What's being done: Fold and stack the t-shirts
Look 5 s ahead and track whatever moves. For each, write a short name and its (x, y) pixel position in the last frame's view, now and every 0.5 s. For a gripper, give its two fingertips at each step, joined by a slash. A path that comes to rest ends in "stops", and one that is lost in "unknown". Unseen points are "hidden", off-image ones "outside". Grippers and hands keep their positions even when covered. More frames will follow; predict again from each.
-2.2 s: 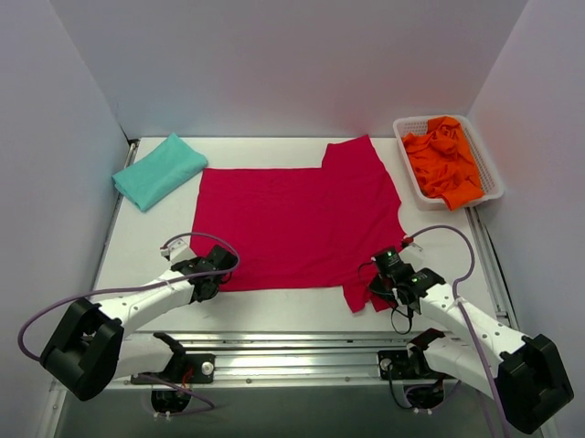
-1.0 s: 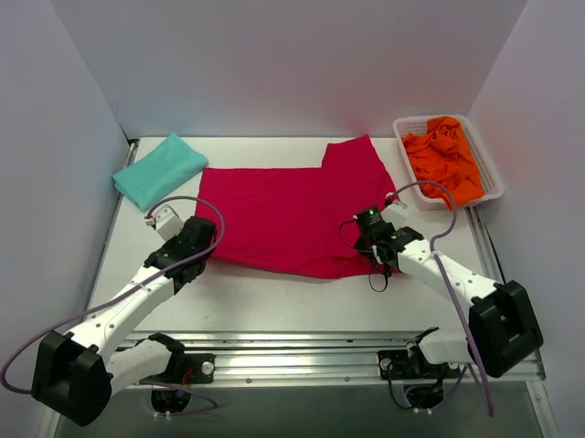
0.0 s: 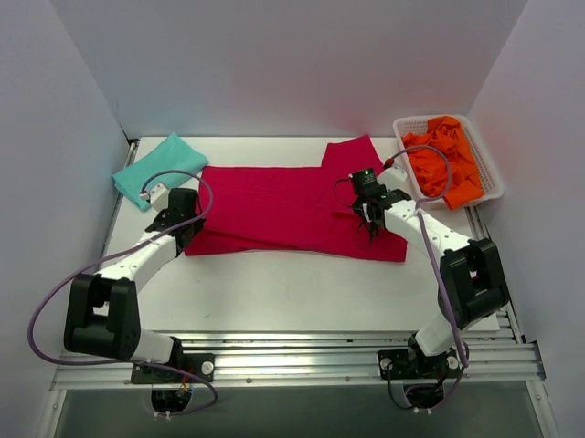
left gripper: (204, 221)/(201, 224) (212, 212)/(210, 215) (213, 208)/(211, 211) (210, 201)/(210, 207) (196, 182)/(207, 195) (196, 189)/(207, 201) (198, 189)/(210, 202) stops
right gripper: (354, 205)/(352, 209) (351, 197)/(349, 201) (348, 187)/(346, 191) (347, 179)/(340, 187) (363, 165)/(357, 174) (353, 187)/(347, 196) (357, 189)/(350, 199) (357, 193)/(352, 202) (358, 197)/(354, 204) (361, 198)/(358, 203) (361, 196)/(358, 200)

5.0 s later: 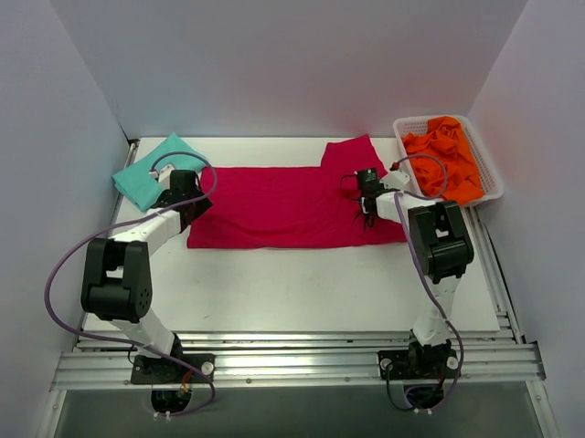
red t-shirt: (303, 201) (305, 201) (307, 200) (309, 199) (309, 199) (309, 199) (309, 199) (308, 201) (307, 210) (308, 229) (311, 243)
left gripper: (201, 192)/(212, 204) (201, 192)/(212, 204) (201, 192)/(212, 204) (202, 192)/(213, 204) (210, 205)/(222, 218) (217, 221)/(227, 233) (218, 229)/(224, 238) (219, 235)/(219, 239) (214, 244)/(214, 248) (203, 264)/(205, 268) (189, 244)/(209, 263)
right gripper: (361, 195)/(358, 200) (367, 188)/(364, 192) (373, 176)/(368, 181) (380, 158)/(372, 168) (393, 171)/(373, 188) (392, 201)/(371, 218) (385, 221)/(376, 229) (386, 227)/(383, 230) (390, 233)/(388, 237) (400, 249)/(398, 253) (419, 209)/(387, 232)

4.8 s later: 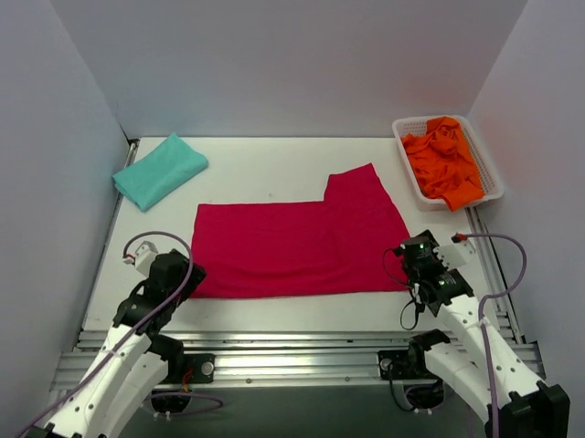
left gripper: (190, 260)/(206, 275) (186, 209)/(217, 237) (171, 171)/(200, 197) (176, 171)/(204, 195) (176, 171)/(203, 194) (182, 171)/(204, 193) (190, 180)/(206, 196) (199, 190)/(207, 200) (208, 199)/(209, 203) stops
right gripper: (427, 231)/(394, 252) (401, 160)/(373, 188) (378, 132)/(360, 159) (369, 135)/(354, 161) (368, 160)/(364, 165) (368, 161)/(366, 166) (369, 162)/(366, 166) (370, 162)/(367, 166) (371, 162)/(368, 166) (372, 163)/(369, 167) (377, 164)/(375, 168)

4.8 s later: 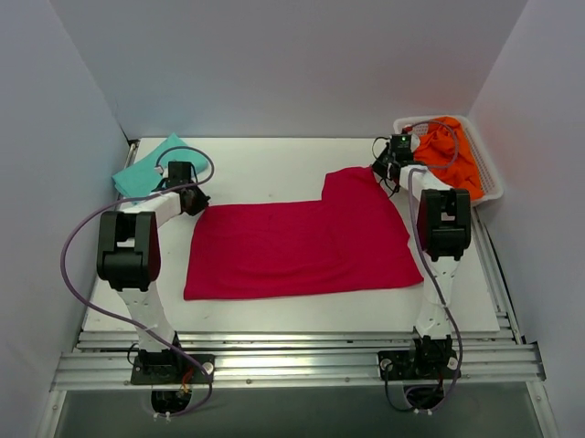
red t-shirt: (312, 240) (307, 239) (305, 245) (300, 258) stops
left gripper: (208, 198)/(208, 203) (203, 195)/(202, 200) (199, 216)/(198, 220) (194, 239)/(195, 243) (176, 227)/(199, 248) (181, 192)/(211, 214) (269, 171)/(290, 201) (318, 179)/(331, 214) (338, 193)/(346, 229) (347, 201)/(351, 235) (350, 203)/(349, 237)
right gripper: (375, 163)/(373, 167) (381, 166)/(379, 169) (386, 183)/(385, 187) (395, 215)/(393, 221) (420, 230)/(395, 247) (415, 207)/(383, 228) (387, 188)/(361, 212) (368, 196)/(353, 211) (360, 205)/(354, 212) stops

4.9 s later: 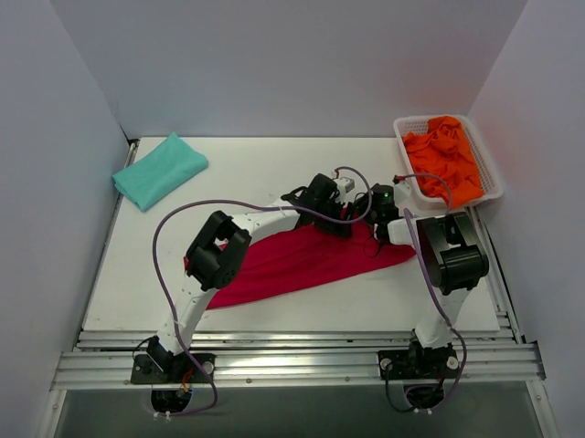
left gripper: (350, 203)/(350, 236) (352, 208)/(345, 240) (352, 210)/(339, 241) (347, 217)/(332, 250) (348, 227)/(331, 261) (350, 223)/(337, 256) (348, 212)/(343, 242) (346, 203)/(347, 230) (344, 203)/(345, 230) (345, 206)/(344, 234) (349, 216)/(345, 243)

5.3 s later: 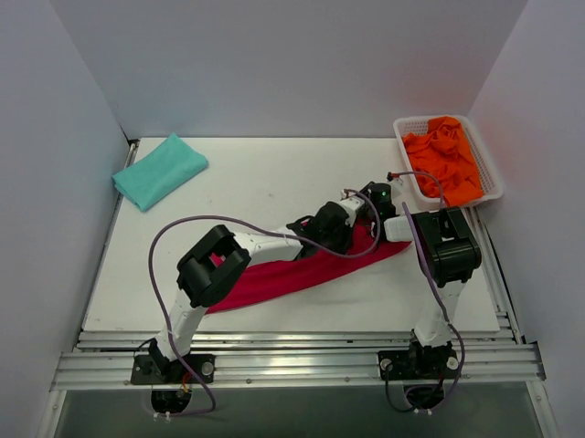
red t-shirt: (295, 261) (295, 261) (289, 249) (281, 236) (276, 235) (276, 235) (276, 235) (277, 235) (295, 236) (322, 238) (322, 238)
left gripper: (353, 225)/(346, 252) (371, 263)/(355, 298) (330, 234)/(325, 271) (294, 219)/(297, 256) (277, 212)/(285, 249) (268, 198)/(279, 235) (254, 198)/(267, 234) (246, 201)/(260, 236) (251, 209)/(264, 246) (273, 238)/(281, 275) (292, 276)/(296, 316)
right gripper: (351, 196)/(348, 201) (351, 196)/(348, 201) (333, 176)/(329, 181) (306, 150)/(297, 162) (306, 148)/(289, 173) (323, 185)/(306, 214) (290, 242)/(281, 273) (273, 250)/(265, 275) (303, 253)/(293, 270) (338, 246)/(323, 272) (331, 270)/(315, 301)

